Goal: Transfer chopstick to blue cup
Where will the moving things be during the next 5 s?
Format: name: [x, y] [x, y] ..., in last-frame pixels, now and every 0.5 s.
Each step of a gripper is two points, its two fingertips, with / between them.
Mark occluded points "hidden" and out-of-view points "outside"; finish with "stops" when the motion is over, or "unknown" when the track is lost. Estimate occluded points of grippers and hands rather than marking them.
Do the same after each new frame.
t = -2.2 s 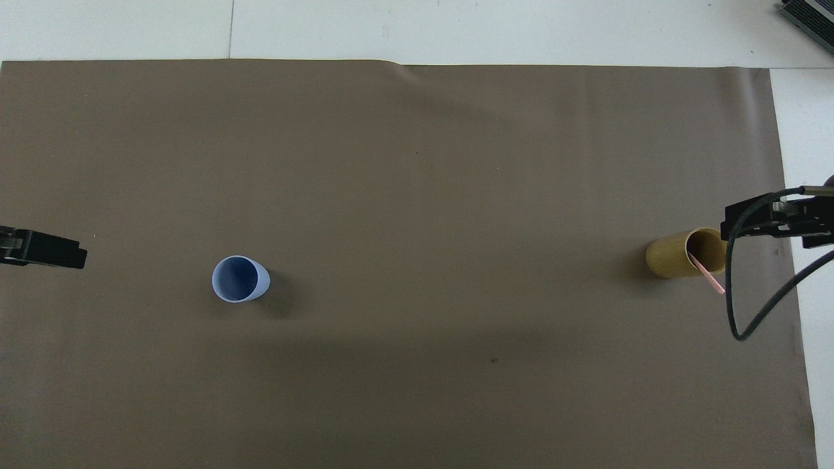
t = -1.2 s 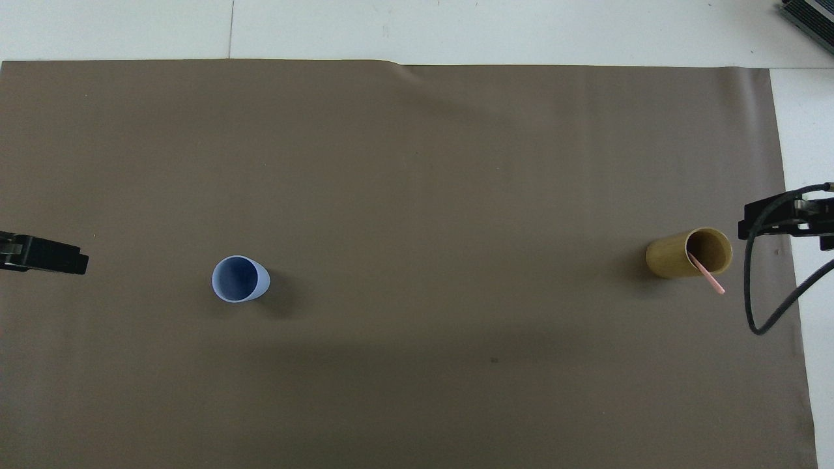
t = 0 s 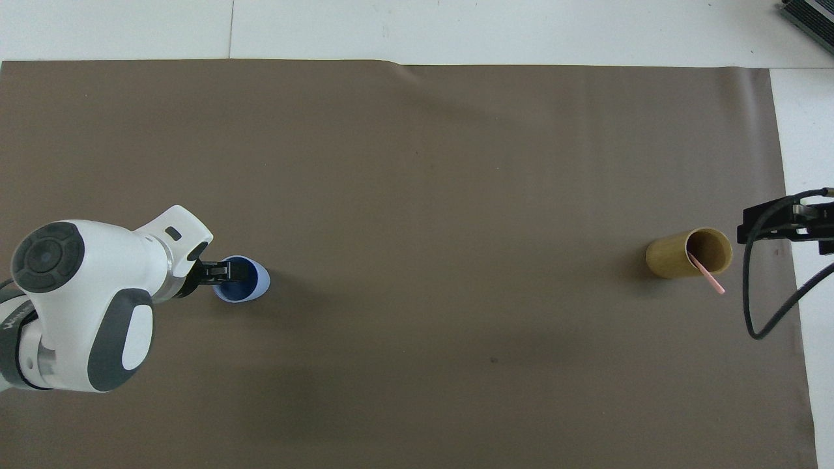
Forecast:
blue cup: [241, 279] [241, 279] [241, 263] [287, 228] [383, 224] [449, 245] [465, 250] stops
robot's left gripper: [239, 273]/[189, 277] [241, 277]/[199, 281] [226, 266]/[224, 266] [243, 218]/[241, 218] [380, 233]/[378, 234] [431, 248]/[429, 249] [441, 251]/[439, 252] [452, 246]/[433, 251] [451, 230]/[402, 243] [323, 201]/[262, 209] [178, 197]/[112, 198]
robot's right gripper: [824, 245]/[745, 236] [824, 246]/[745, 237] [824, 247]/[745, 237] [823, 247]/[745, 238] [823, 247]/[745, 238] [822, 248]/[744, 238] [822, 249]/[744, 240] [815, 246]/[738, 236] [766, 267]/[701, 258] [745, 282]/[685, 277] [739, 280]/[686, 286]

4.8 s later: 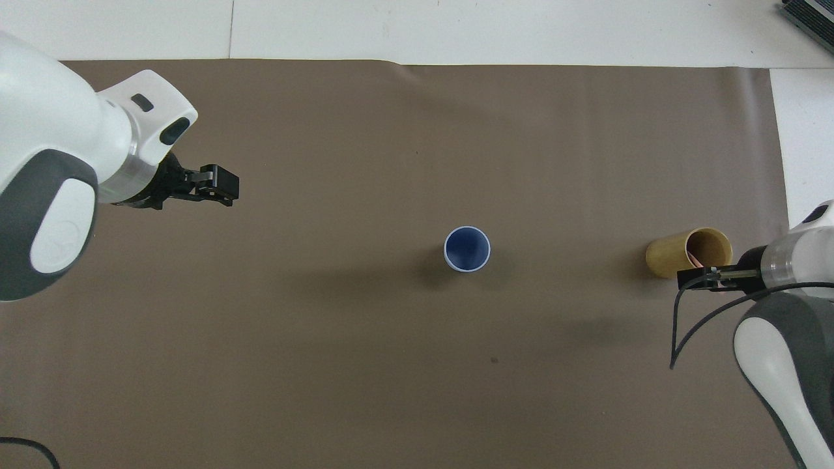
pink chopstick: [704, 271] [704, 271] [696, 264] [705, 257] [713, 264] [710, 275] [638, 278] [527, 282] [498, 259] [483, 269] [479, 273]
bamboo holder: [688, 253] [688, 253] [672, 247] [670, 246] [670, 246] [670, 246] [670, 246] [670, 246] hidden hidden hidden
robot's left gripper: [228, 197]/[163, 201] [127, 205]/[59, 202] [66, 226]/outside [55, 232]/outside stops
robot's right gripper: [741, 283]/[683, 284] [724, 281]/[694, 286] [719, 283]/[711, 284] [734, 275]/[726, 276] [756, 285]/[747, 286] [771, 299]/[761, 299] [675, 304]/[667, 300] [542, 300]/[535, 293] [508, 273]/[502, 264] [492, 284]/[487, 277] [493, 286]/[487, 280]

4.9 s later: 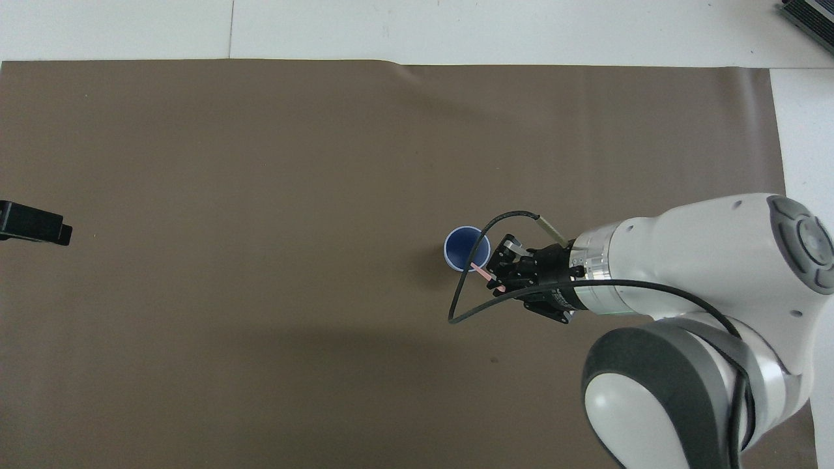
pink chopstick: [483, 274] [469, 271] [461, 272] stops
robot's right gripper: [495, 292]/[489, 286] [485, 286]/[479, 280] [496, 290]/[474, 273] [567, 266]/[520, 236] [623, 256]/[559, 244] [630, 261]/[564, 262] [698, 257]/[625, 255] [772, 217]/[689, 212] [783, 222]/[701, 216] [789, 245]/[708, 237] [786, 240]/[706, 232]

